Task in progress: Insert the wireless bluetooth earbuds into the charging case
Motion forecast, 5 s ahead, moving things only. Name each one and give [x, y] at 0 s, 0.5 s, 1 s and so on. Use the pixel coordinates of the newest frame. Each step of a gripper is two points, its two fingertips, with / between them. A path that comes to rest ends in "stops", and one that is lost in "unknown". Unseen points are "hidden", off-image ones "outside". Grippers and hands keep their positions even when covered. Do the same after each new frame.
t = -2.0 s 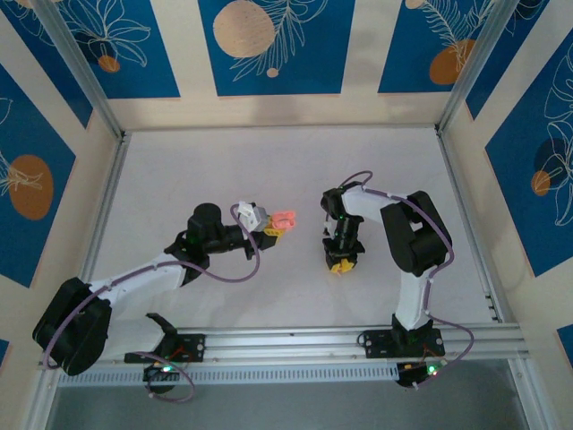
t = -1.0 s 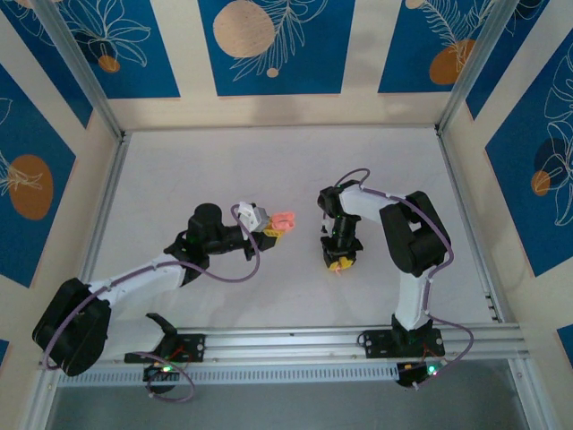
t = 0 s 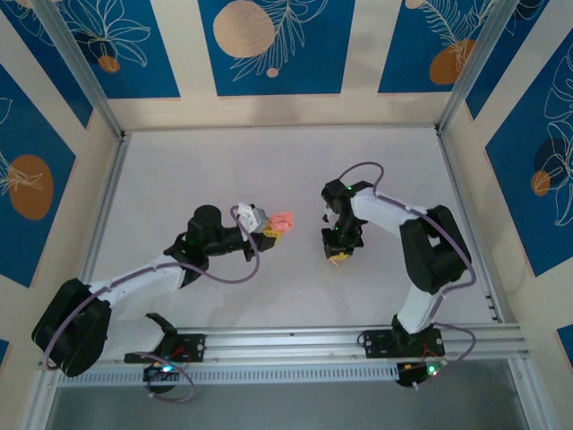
pink earbud: [334, 262] hidden hidden [299, 211] [295, 213] [287, 215] [284, 215] [283, 216] [290, 209] [294, 206] [289, 211]
robot's right gripper: [332, 259]/[336, 258] [319, 233]/[323, 233] [311, 218]/[314, 218] [305, 213]/[307, 213] [295, 211]/[298, 210] [289, 215]/[292, 214] [287, 215]/[290, 214] [285, 216]/[292, 214] [292, 206]/[301, 201] [295, 207]/[299, 205] [292, 211]/[295, 211]

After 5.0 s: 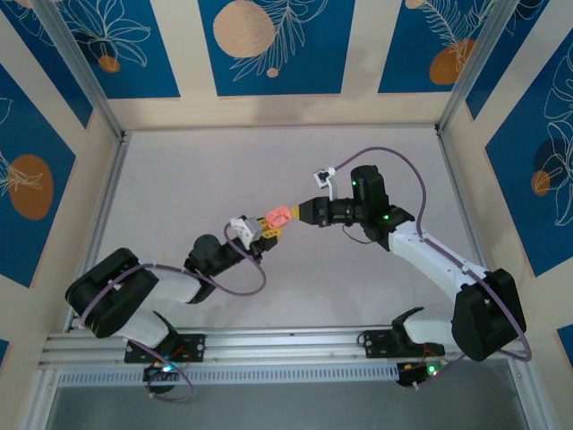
pink charging case: [278, 217] [278, 217] [276, 216] [276, 217] [277, 217] [276, 218] [274, 217] [250, 210] [217, 207] [209, 215] [208, 216]
pink earbud: [289, 211] [287, 212] [284, 214] [286, 215] [285, 211] [280, 212] [279, 214] hidden [249, 231] stops
robot's left gripper: [278, 222]/[281, 227] [278, 222]/[281, 226] [277, 221]/[280, 226] [277, 221]/[281, 226] [278, 222]/[281, 227] [278, 222]/[281, 226] [277, 223]/[280, 227] [249, 211]/[253, 214] [213, 215]/[218, 217] [208, 222]/[213, 223] [207, 223]/[212, 224]
robot's right gripper: [292, 211]/[295, 211] [290, 213]/[291, 213] [286, 216]/[287, 215] [288, 220]/[290, 219] [288, 211]/[291, 210] [284, 215]/[290, 213] [283, 216]/[291, 214] [279, 205]/[289, 202] [251, 210]/[261, 208] [235, 220]/[245, 218] [230, 227]/[238, 224]

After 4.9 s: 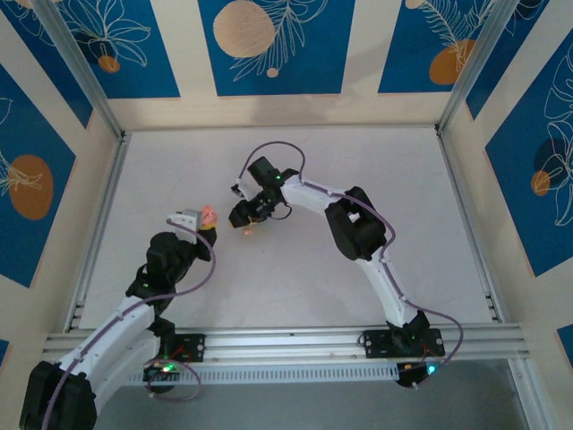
pink charging case: [209, 216] [208, 216] [207, 215] [206, 215] [206, 216] [205, 216] [205, 216] [212, 220] [230, 223] [255, 221] [275, 218]
pink earbud: [249, 231] [249, 231] hidden hidden [253, 236] [254, 236] [255, 236] hidden hidden hidden [281, 215]
robot's left gripper: [207, 223]/[212, 224] [206, 222]/[212, 223] [206, 222]/[212, 223] [205, 221]/[210, 222] [205, 222]/[210, 223] [204, 223]/[209, 224] [204, 223]/[209, 225] [209, 226]/[214, 228] [224, 228]/[228, 230] [263, 230]/[266, 232] [276, 224]/[278, 228]
robot's right gripper: [231, 227]/[240, 225] [233, 230]/[243, 226] [244, 236]/[253, 232] [252, 235]/[262, 231] [244, 232]/[255, 225] [248, 239]/[258, 232] [250, 237]/[257, 232] [253, 237]/[258, 233] [273, 227]/[279, 225] [288, 214]/[293, 213] [281, 210]/[285, 207]

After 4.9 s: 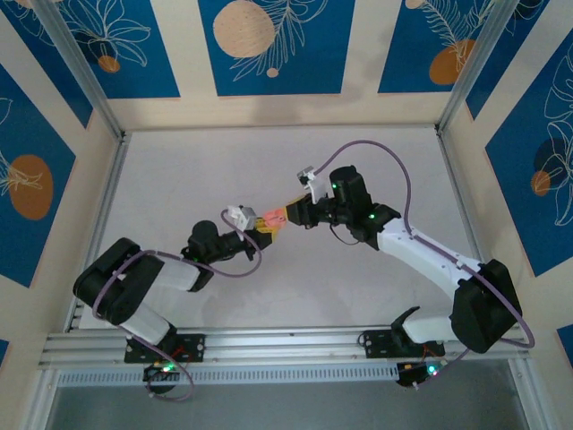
pink charging case: [275, 219] [274, 218] [274, 218] [273, 218] [273, 218] [272, 218] [271, 218] [267, 217] [262, 217] [256, 216] [254, 216]
robot's left gripper: [275, 224]/[278, 228] [277, 224]/[279, 227] [276, 223]/[279, 226] [276, 223]/[278, 227] [276, 224]/[278, 228] [275, 225]/[277, 229] [274, 225]/[276, 229] [270, 220]/[273, 224] [260, 216]/[263, 220] [254, 218]/[258, 223] [253, 218]/[257, 222]
robot's right gripper: [284, 209]/[288, 206] [270, 217]/[273, 213] [265, 217]/[268, 213] [264, 219]/[267, 215] [262, 221]/[264, 216] [262, 224]/[265, 217] [260, 225]/[265, 215] [264, 218]/[271, 209] [267, 215]/[276, 213] [254, 220]/[262, 220] [248, 223]/[256, 223]

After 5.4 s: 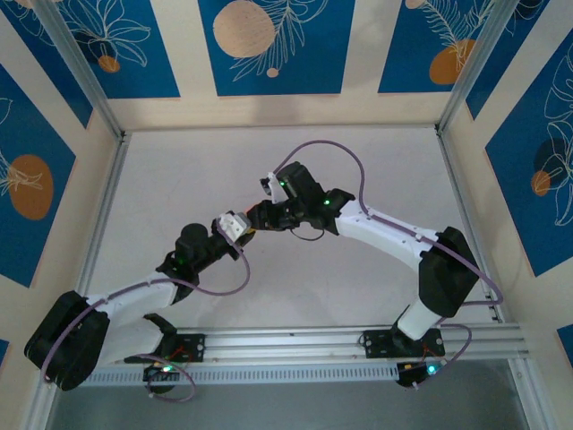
pink charging case: [253, 216] [256, 219] [258, 224] [261, 230] [267, 224] [277, 226] [284, 227] [279, 226] [275, 228] hidden hidden
pink earbud: hidden hidden hidden [261, 228] [269, 225] [279, 228] [287, 230] [284, 229] hidden hidden hidden
robot's left gripper: [252, 219]/[255, 223] [251, 221]/[255, 226] [257, 228]/[260, 233] [262, 232]/[265, 238] [264, 229]/[267, 234] [267, 226]/[270, 231] [284, 234]/[286, 238] [276, 230]/[279, 234] [262, 234]/[263, 239] [260, 240]/[261, 246] [266, 238]/[267, 244]
robot's right gripper: [247, 223]/[254, 223] [250, 224]/[253, 224] [256, 231]/[259, 230] [260, 223]/[264, 220] [273, 223]/[278, 221] [296, 228]/[302, 229] [303, 235]/[310, 231] [312, 227]/[322, 225] [310, 223]/[319, 225] [294, 230]/[302, 233] [284, 241]/[292, 241]

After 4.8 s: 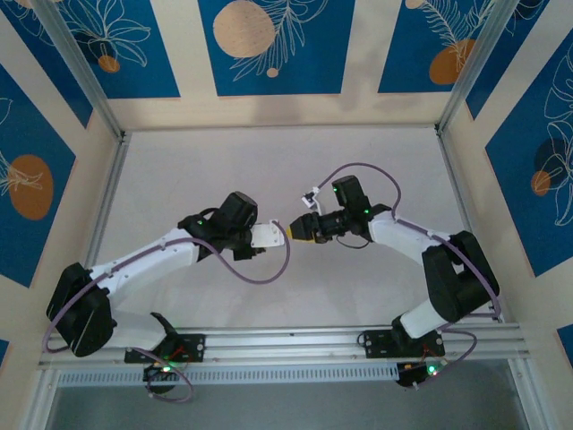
pink charging case: hidden hidden hidden [286, 232] [286, 230] [289, 228] [292, 231] [295, 233] [289, 232] [266, 222] [243, 213]
pink earbud: hidden hidden hidden [288, 235] [289, 233] [292, 231] [295, 233] [297, 235] [292, 234] [281, 238] [270, 242]
robot's left gripper: [264, 237]/[265, 244] [272, 237]/[273, 244] [279, 236]/[281, 242] [283, 235]/[284, 241] [284, 234]/[285, 240] [281, 237]/[283, 245] [280, 237]/[284, 246] [284, 234]/[287, 246] [286, 234]/[287, 246] [284, 235]/[285, 241] [259, 219]/[261, 223]
robot's right gripper: [285, 235]/[294, 237] [298, 244]/[306, 234] [305, 250]/[310, 231] [295, 245]/[296, 225] [289, 243]/[288, 228] [293, 238]/[293, 233] [299, 239]/[300, 234] [298, 242]/[298, 237] [293, 241]/[293, 236] [293, 242]/[292, 237] [291, 235]/[292, 224]

